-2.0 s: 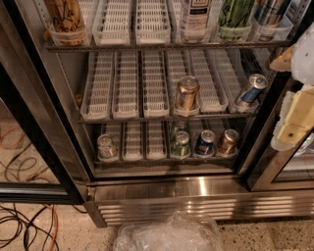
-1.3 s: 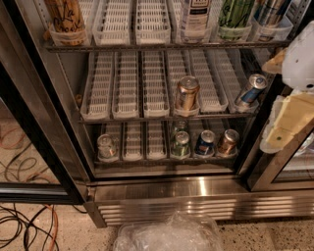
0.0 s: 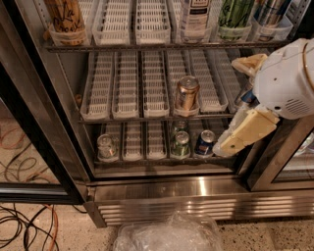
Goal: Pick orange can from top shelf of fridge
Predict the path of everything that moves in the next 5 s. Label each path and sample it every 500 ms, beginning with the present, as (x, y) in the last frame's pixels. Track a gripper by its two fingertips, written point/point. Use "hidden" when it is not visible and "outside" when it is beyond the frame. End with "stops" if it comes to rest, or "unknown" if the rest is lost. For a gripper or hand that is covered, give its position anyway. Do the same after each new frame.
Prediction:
robot gripper: (216, 152)/(233, 63) (203, 145)/(229, 57) (181, 128)/(221, 41) (166, 114)/(214, 28) (157, 114)/(207, 31) (143, 114)/(193, 35) (124, 112)/(174, 38) (112, 108)/(170, 39) (104, 101)/(167, 35) (95, 89)/(157, 26) (93, 85)/(154, 23)

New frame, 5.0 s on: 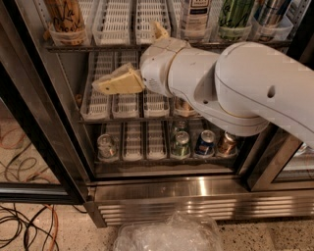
robot gripper: (93, 85)/(154, 23) (86, 84)/(155, 31) (76, 84)/(150, 35) (66, 86)/(142, 38) (51, 90)/(127, 38) (24, 102)/(104, 43) (0, 117)/(77, 50) (0, 102)/(89, 46) (0, 102)/(88, 45) (2, 94)/(96, 40) (6, 88)/(101, 37)

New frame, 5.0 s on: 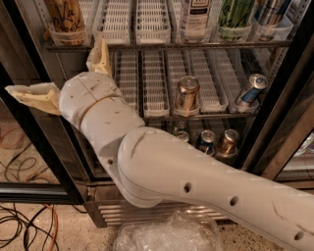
robot gripper: (6, 88)/(101, 37) (13, 81)/(105, 32) (21, 64)/(108, 19) (25, 60)/(104, 19) (41, 46)/(87, 23) (52, 38)/(75, 26) (48, 40)/(78, 25) (46, 41)/(80, 24) (36, 46)/(89, 20) (36, 44)/(88, 19) (36, 43)/(86, 18)

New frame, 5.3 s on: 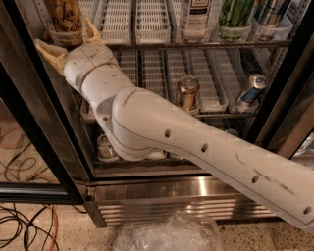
robot gripper: (36, 42)/(85, 17) (38, 37)/(83, 14) (41, 32)/(81, 10) (43, 28)/(79, 8) (44, 26)/(79, 7) (44, 26)/(81, 7) (44, 26)/(80, 7) (45, 26)/(81, 7) (44, 26)/(81, 7) (45, 26)/(79, 7) (45, 26)/(78, 7)

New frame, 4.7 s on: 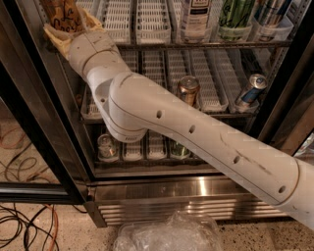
robot gripper: (45, 26)/(78, 7) (45, 26)/(78, 7) (45, 26)/(78, 7) (39, 30)/(84, 8) (33, 23)/(91, 0) (30, 22)/(89, 0) (30, 23)/(85, 0) (33, 18)/(84, 0) (40, 14)/(77, 0) stops

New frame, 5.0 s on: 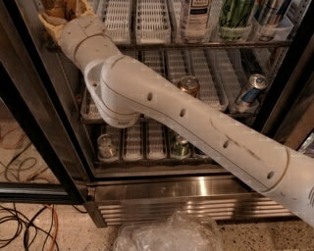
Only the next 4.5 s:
orange La Croix can: (61, 13) (61, 12) (61, 11) (59, 9) (55, 6) (50, 1) (49, 3) (49, 13) (52, 24) (55, 35)
robot gripper: (40, 14)/(77, 0) (40, 14)/(77, 0) (40, 14)/(78, 0) (38, 16)/(77, 0) (33, 11)/(72, 0) (27, 4)/(66, 0) (26, 10)/(66, 0) (28, 25)/(68, 2) (32, 40)/(71, 9) (35, 54)/(73, 21)

